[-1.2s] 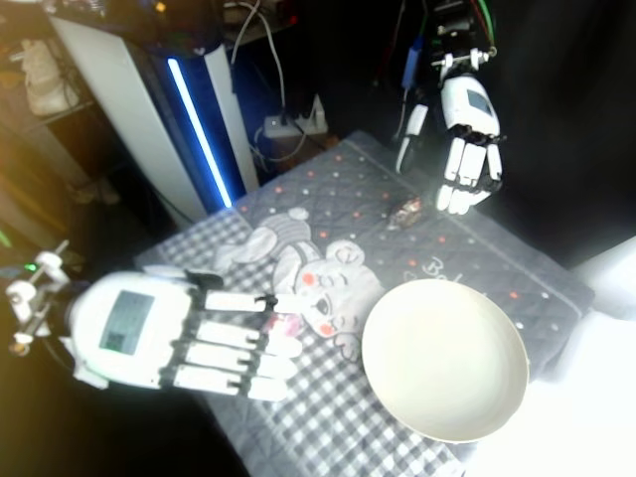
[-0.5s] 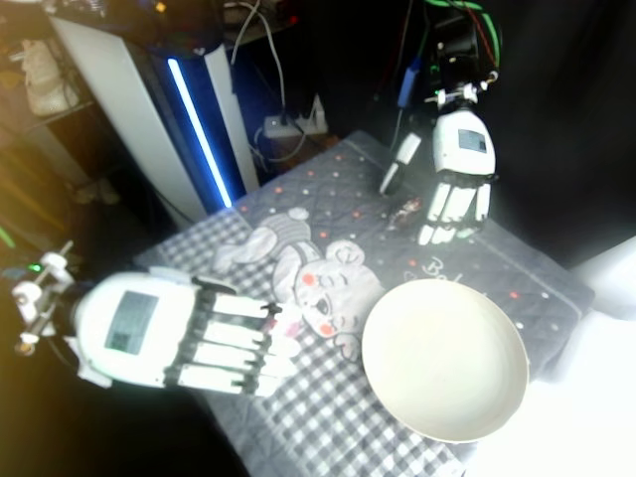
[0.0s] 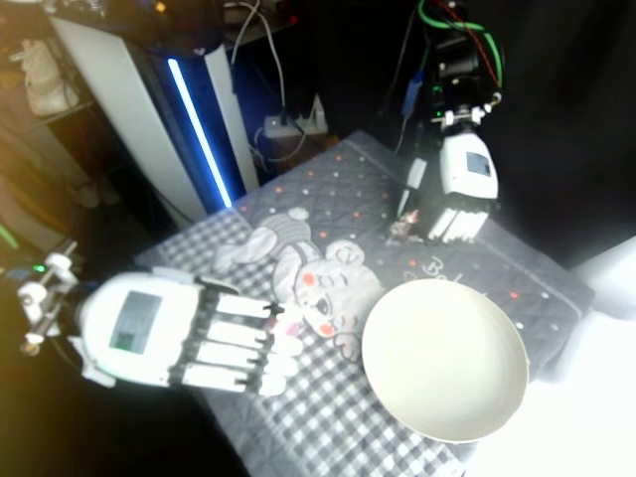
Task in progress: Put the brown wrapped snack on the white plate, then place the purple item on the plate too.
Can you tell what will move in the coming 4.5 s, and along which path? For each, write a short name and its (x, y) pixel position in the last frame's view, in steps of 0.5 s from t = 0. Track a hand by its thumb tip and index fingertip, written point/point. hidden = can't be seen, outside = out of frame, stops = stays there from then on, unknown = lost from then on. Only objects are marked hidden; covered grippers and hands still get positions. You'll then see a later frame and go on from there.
brown wrapped snack: (404, 226) (445, 275) (444, 309) (438, 318) stops
purple wrapped candy: (284, 324) (284, 324) (284, 324) (284, 324) (284, 324) (284, 322) hidden hidden hidden (399, 353)
left robot hand: (240, 293)/(299, 314) (245, 297)/(301, 321) (248, 293)/(311, 310) (252, 299)/(314, 316) (260, 314)/(312, 335) (269, 318)/(305, 337) (327, 320)/(362, 331) (397, 323)/(434, 324) (422, 310)/(525, 321) (308, 248)/(414, 222)
right robot hand: (399, 217)/(430, 237) (433, 266)/(481, 289) (416, 264)/(468, 311) (387, 222)/(434, 273) (367, 196)/(406, 237) (363, 195)/(402, 235) (363, 193)/(403, 235) (363, 190)/(403, 234) (361, 188)/(399, 232) (386, 150)/(444, 179)

